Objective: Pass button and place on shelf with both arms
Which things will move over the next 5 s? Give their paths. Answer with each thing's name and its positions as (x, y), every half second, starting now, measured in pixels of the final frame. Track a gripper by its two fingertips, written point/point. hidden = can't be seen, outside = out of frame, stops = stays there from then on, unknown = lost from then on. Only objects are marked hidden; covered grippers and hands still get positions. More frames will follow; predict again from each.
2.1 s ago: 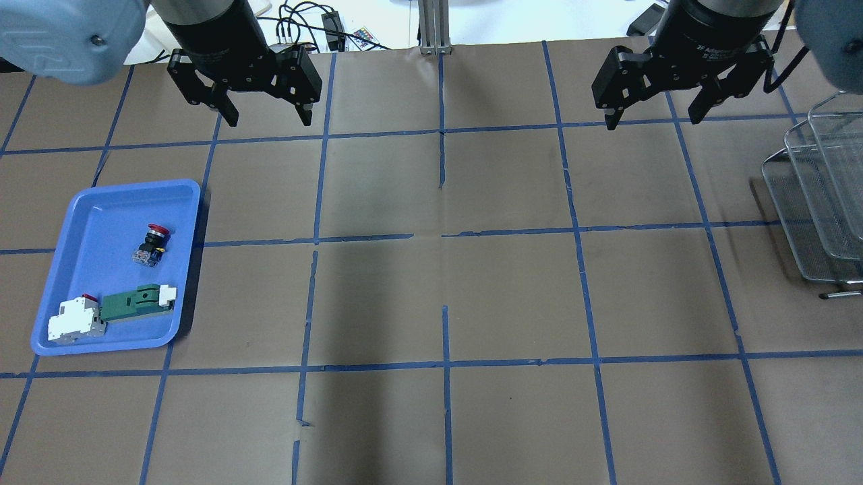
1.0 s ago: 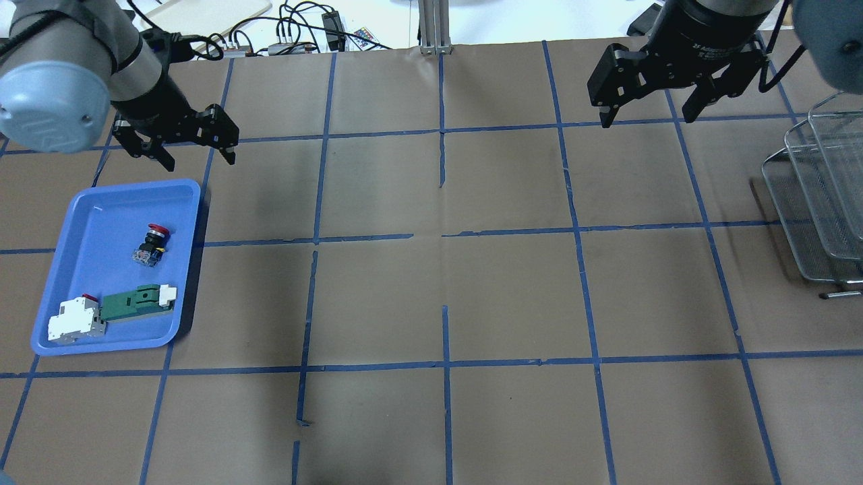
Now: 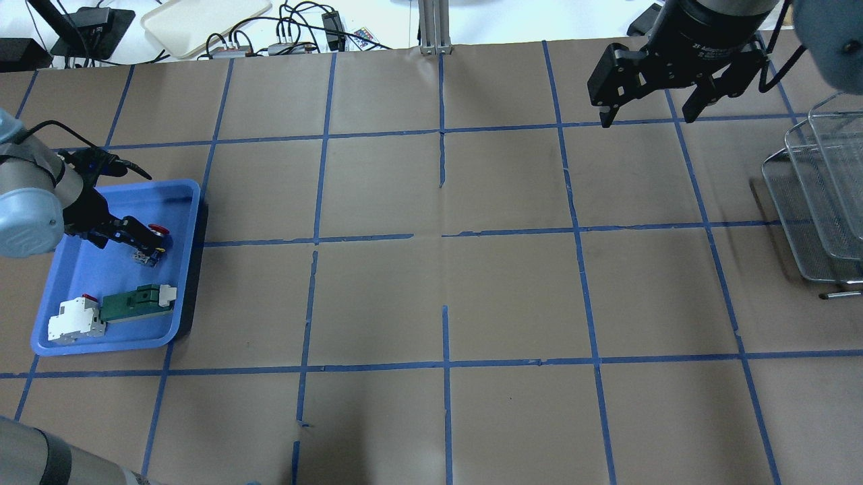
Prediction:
red-capped push button: (152, 244) (152, 243) (149, 239) (156, 215) (224, 178) (321, 136) (407, 103) (474, 83) (514, 70) (538, 64) (553, 62)
robot's left gripper: (106, 242)/(149, 249) (119, 250)/(158, 257) (131, 250)/(149, 255) (129, 222)/(144, 232) (203, 184)/(213, 200) (319, 136)/(327, 153) (407, 103)/(415, 124) (469, 89)/(480, 111) (504, 76)/(516, 99) (530, 70)/(543, 95) (548, 64)/(561, 92)
robot's right gripper: (608, 122)/(684, 117) (608, 122)/(684, 117) (608, 122)/(684, 117) (607, 123)/(683, 118) (607, 125)/(679, 114) (635, 126)/(697, 101) (651, 115)/(689, 79) (622, 104)/(637, 49) (599, 113)/(593, 45) (608, 101)/(590, 29) (594, 91)/(573, 18)

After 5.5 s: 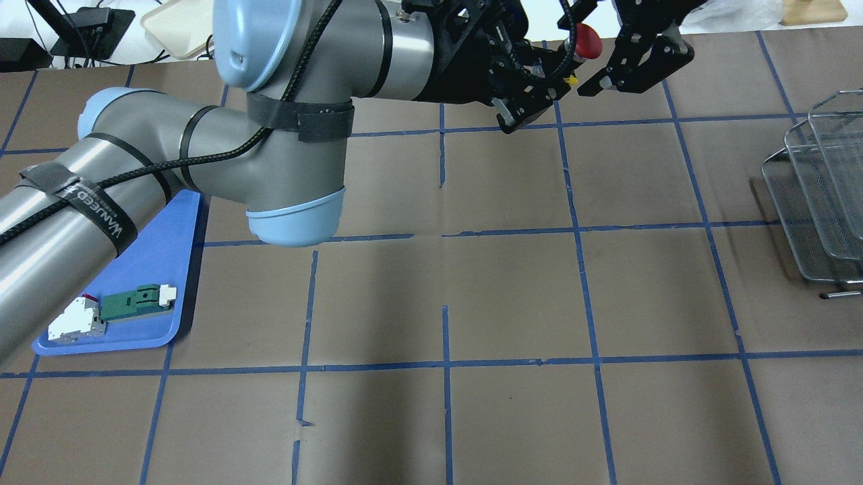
red-capped push button: (568, 61) (570, 62) (572, 64) (626, 67) (729, 71) (840, 105) hidden hidden hidden hidden hidden
robot's left gripper: (551, 62)/(564, 90) (552, 65)/(565, 92) (541, 46)/(569, 99) (508, 37)/(546, 93) (432, 67)/(478, 108) (327, 112)/(383, 131) (236, 153)/(296, 162) (199, 184)/(267, 181) (212, 185)/(281, 183) (223, 198)/(290, 196) (226, 171)/(292, 166)
robot's right gripper: (585, 94)/(564, 28) (574, 80)/(565, 50) (582, 83)/(572, 53) (606, 81)/(598, 53) (729, 80)/(724, 57) (862, 109)/(861, 88) outside outside outside (817, 127)/(844, 84) (681, 147)/(742, 116)

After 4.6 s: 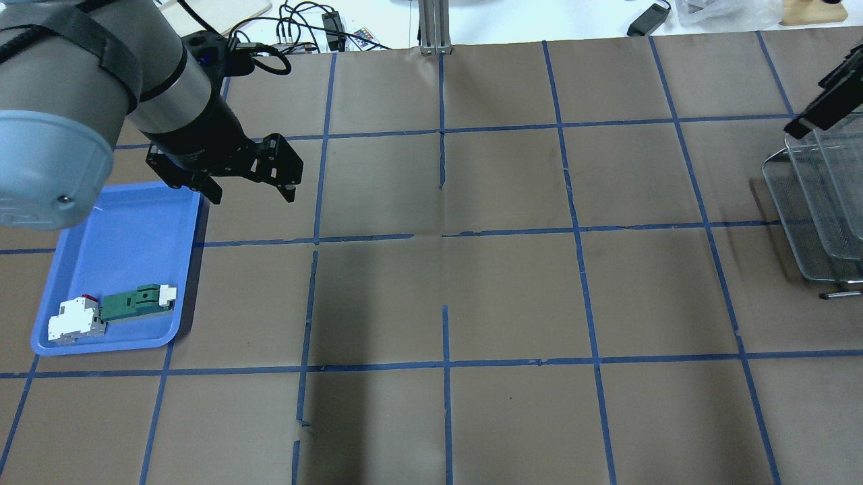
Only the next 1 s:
robot's left gripper: (223, 198)/(290, 195) (226, 166)/(293, 162) (227, 153)/(292, 151)
robot's right gripper: (802, 128)/(832, 86) (669, 147)/(733, 118) (620, 99)/(694, 97)

